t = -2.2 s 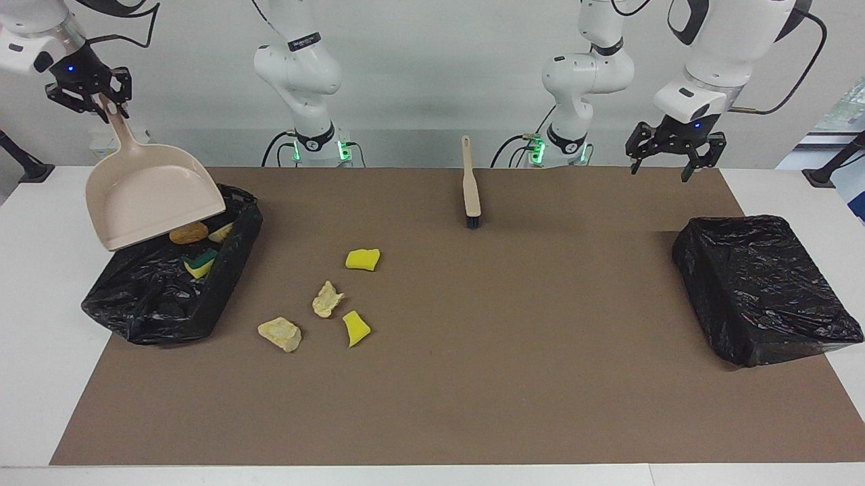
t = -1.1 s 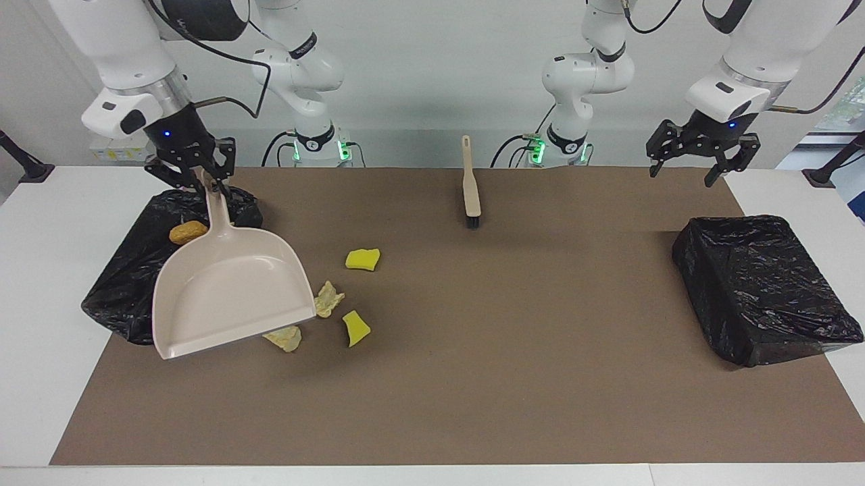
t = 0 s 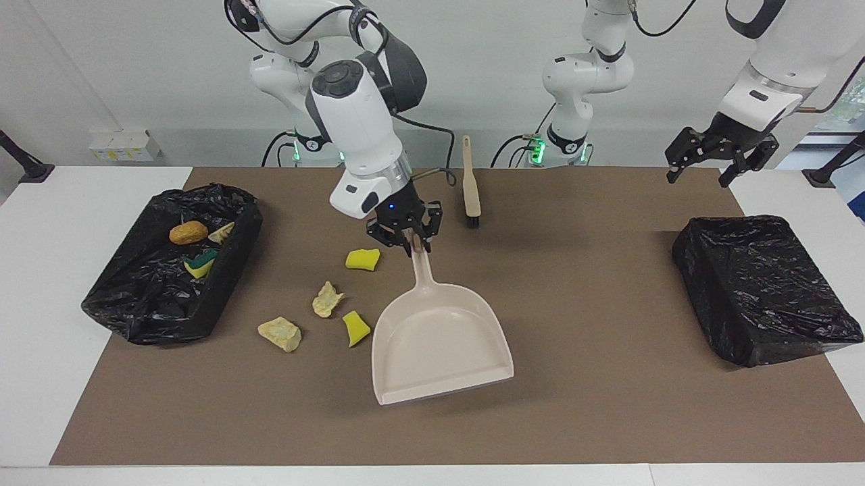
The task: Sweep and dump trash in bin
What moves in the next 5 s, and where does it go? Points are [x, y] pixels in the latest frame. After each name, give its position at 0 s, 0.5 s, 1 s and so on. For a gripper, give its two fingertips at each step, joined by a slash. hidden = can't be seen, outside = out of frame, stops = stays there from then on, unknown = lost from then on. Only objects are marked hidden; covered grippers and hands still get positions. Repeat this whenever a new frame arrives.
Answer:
beige dustpan: [439, 333] [481, 335] [488, 338] stops
robot's right gripper: [410, 255]/[426, 251] [448, 270]/[462, 266] [467, 268]/[481, 266] [473, 277]/[487, 277] [484, 266]/[497, 265] [474, 273]/[487, 272] [468, 272]/[492, 270] [437, 265]/[476, 264] [350, 241]/[397, 239] [306, 185]/[354, 180] [394, 180]/[434, 171]

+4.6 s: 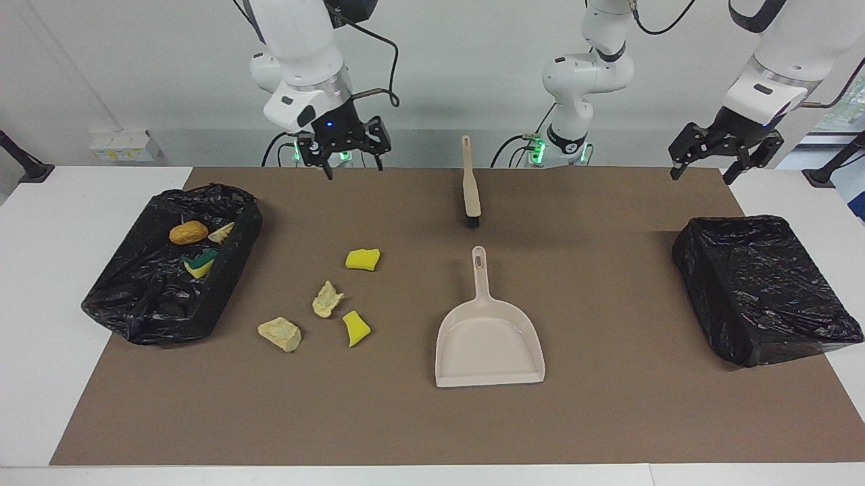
robot's left gripper: [679, 176]/[728, 180] [675, 176]/[724, 179] [671, 170]/[720, 174] [659, 173]/[706, 178] [624, 196]/[669, 203] [542, 222]/[585, 229] [494, 256]/[534, 265] [473, 263]/[511, 271] [466, 266]/[500, 271] [467, 268]/[498, 272] [474, 274]/[487, 276]
robot's right gripper: [332, 178]/[377, 169] [413, 183]/[452, 176] [443, 188]/[478, 186] [449, 161]/[483, 161] [452, 123]/[484, 122] [445, 134]/[476, 134] [451, 147]/[482, 147] [452, 152]/[482, 152] [456, 157]/[482, 158] stops

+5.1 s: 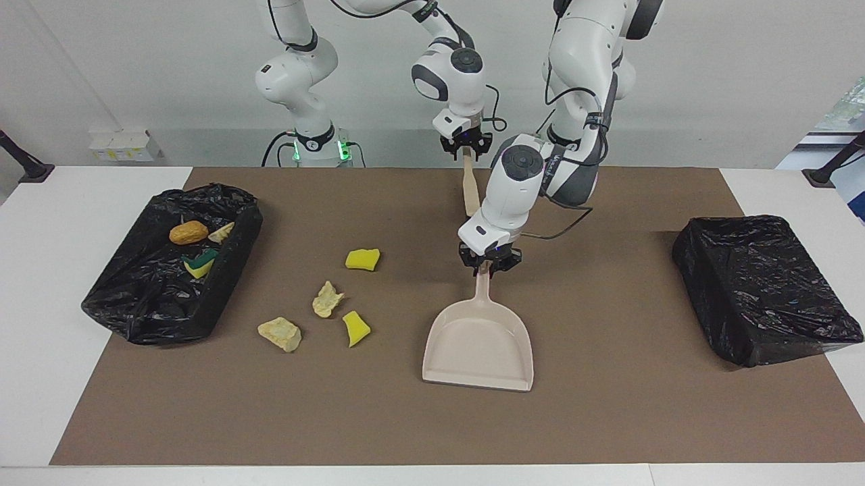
beige dustpan: [478, 337] [502, 322] [524, 304] [533, 285] [510, 270] [479, 266] [462, 265] [454, 258] [452, 250] stops
beige hand brush: [470, 186] [468, 186] [466, 186] [466, 186] [458, 181] [426, 184] [366, 199] [296, 218] [254, 250] [242, 283] [246, 294]
robot's left gripper: [476, 275]/[489, 277] [519, 264]/[532, 268] [577, 246]/[589, 255] [589, 236]/[598, 247] [566, 230]/[573, 240] [532, 229]/[539, 238] [511, 226]/[518, 235] [502, 219]/[509, 228] [500, 214]/[506, 223] [502, 210]/[509, 218] [505, 205]/[513, 213]
robot's right gripper: [458, 160]/[477, 160] [460, 160]/[476, 161] [464, 161]/[473, 161] [464, 161]/[473, 161] [459, 153]/[468, 153] [420, 150]/[430, 149] [357, 164]/[367, 162] [272, 183]/[284, 180] [239, 214]/[251, 211] [229, 242]/[241, 240] [236, 252]/[247, 250]

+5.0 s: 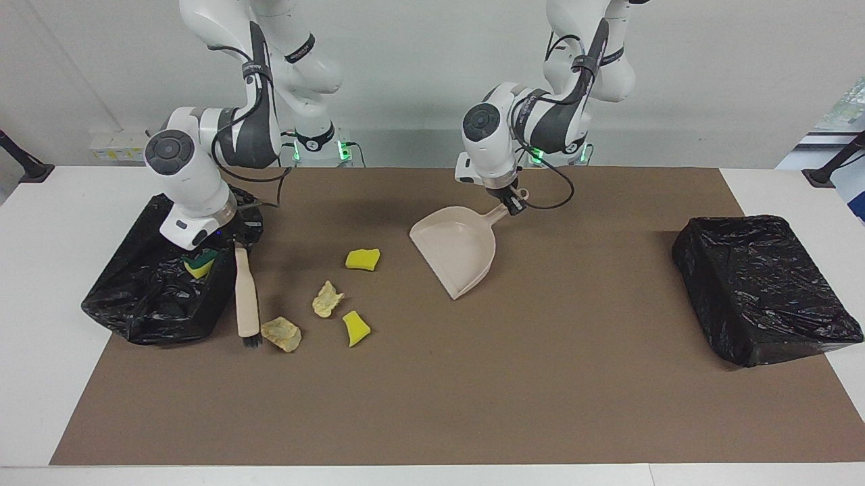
beige hand brush: [246, 294] [252, 301] [266, 305] [288, 301] [316, 288] [341, 284] [358, 281] [378, 275] [397, 265] [418, 248] [422, 242]
yellow sponge wedge: [355, 328] [355, 328] [355, 328] [355, 328] [368, 324] [389, 321] [404, 322] [414, 325] [426, 327] stops
small croissant piece: [327, 300] [327, 300] [327, 300] [327, 300] [341, 290] [360, 284] [375, 283] [393, 278] [411, 271] [419, 266] [423, 263]
pale bread chunk: [280, 333] [280, 337] [291, 338] [314, 335] [343, 319] [372, 311] [387, 310] [403, 308] [420, 302] [421, 297] [422, 294]
robot's right gripper: [236, 253]/[248, 251] [242, 262]/[254, 260] [252, 264]/[263, 262] [274, 260]/[285, 257] [300, 246]/[310, 243] [320, 248]/[330, 244] [338, 244]/[348, 241] [357, 239]/[367, 235] [379, 229]/[388, 226] [403, 215]/[413, 212] [412, 207]/[422, 204]

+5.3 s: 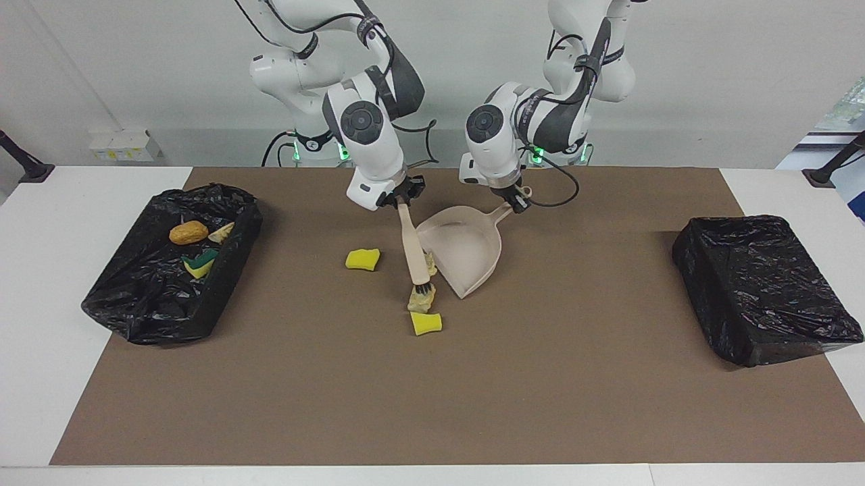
beige dustpan: [464, 247] [465, 248] [465, 248] [465, 248] [465, 249] [467, 250] [468, 251] [468, 251] [465, 258] [470, 264] [477, 269]
beige hand brush: [412, 246] [343, 271] [330, 249] [333, 247] [358, 248] [381, 249] [393, 251] [411, 252] [426, 250] [408, 255] [368, 276]
yellow sponge piece: [362, 259] [362, 259] [362, 259] [362, 259] [380, 257] [399, 255] [411, 255] [431, 254] [446, 263] [448, 268] [456, 272]
small croissant piece: [423, 263] [423, 263] [423, 263] [423, 263] [423, 263] [424, 263] [431, 264] [448, 264] [461, 282] [465, 288] [472, 293]
robot's left gripper: [509, 204]/[517, 211] [509, 205]/[517, 213] [509, 205]/[517, 213] [509, 205]/[517, 213] [509, 206]/[517, 214] [511, 207]/[519, 215] [511, 207]/[519, 215] [511, 207]/[519, 215] [508, 219]/[516, 227] [515, 221]/[523, 229] [527, 227]/[535, 236]
robot's right gripper: [395, 208]/[406, 205] [329, 231]/[339, 229] [324, 207]/[334, 206] [329, 207]/[338, 207] [352, 212]/[362, 211] [380, 216]/[389, 215] [394, 213]/[404, 212] [410, 216]/[420, 214] [431, 209]/[440, 207] [400, 214]/[409, 212] [349, 242]/[359, 239]

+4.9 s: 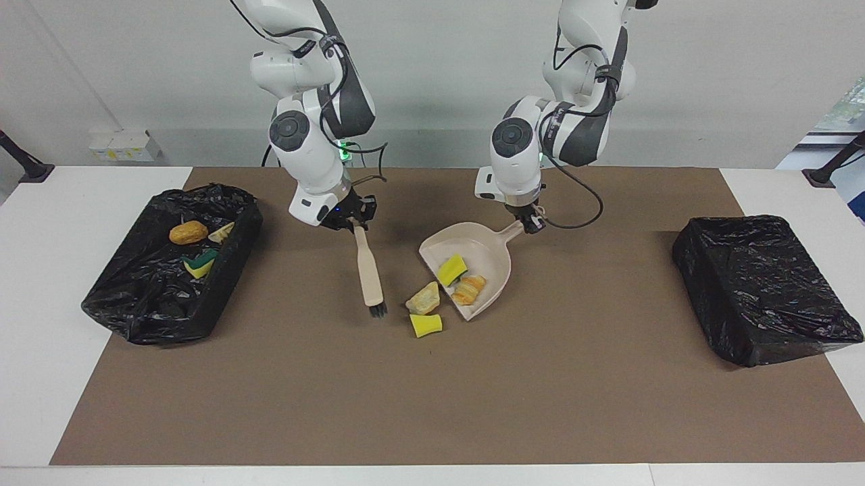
beige dustpan: [472, 265] [491, 279] [497, 287] [495, 288] [495, 288] [487, 286] [484, 287] [491, 291] [505, 287] [557, 275] [641, 261]
beige hand brush: [368, 270] [368, 290] [377, 304] [388, 305] [407, 301] [429, 298] [440, 293] [435, 291] [409, 276] [384, 263] [420, 246]
yellow sponge piece: [451, 269] [467, 281] [473, 288] [469, 289] [469, 289] [478, 285] [490, 280] [496, 281] [510, 276] [561, 263] [645, 249]
yellow sponge wedge: [426, 324] [426, 324] [426, 324] [426, 324] [435, 323] [455, 323] [470, 321] [478, 323] [493, 319] [545, 305] [634, 289]
small croissant piece: [468, 289] [483, 303] [486, 311] [483, 312] [482, 312] [486, 309] [492, 306] [499, 308] [514, 303] [565, 291] [652, 276]
pale bread chunk: [423, 298] [423, 298] [423, 298] [423, 298] [432, 296] [450, 289] [460, 281] [465, 281] [479, 276] [529, 262] [611, 247]
robot's left gripper: [520, 223]/[528, 231] [548, 242]/[555, 252] [557, 254]/[563, 265] [554, 255]/[560, 266] [553, 256]/[559, 266] [547, 257]/[552, 268] [540, 260]/[545, 270] [548, 265]/[554, 276] [561, 262]/[566, 273] [622, 247]/[629, 258] [711, 235]/[719, 247]
robot's right gripper: [356, 232]/[366, 229] [342, 256]/[352, 252] [353, 267]/[363, 263] [370, 265]/[380, 261] [392, 260]/[402, 257] [416, 258]/[426, 256] [432, 253]/[442, 251] [426, 253]/[436, 250] [403, 235]/[413, 232] [369, 219]/[380, 217] [410, 205]/[421, 204]

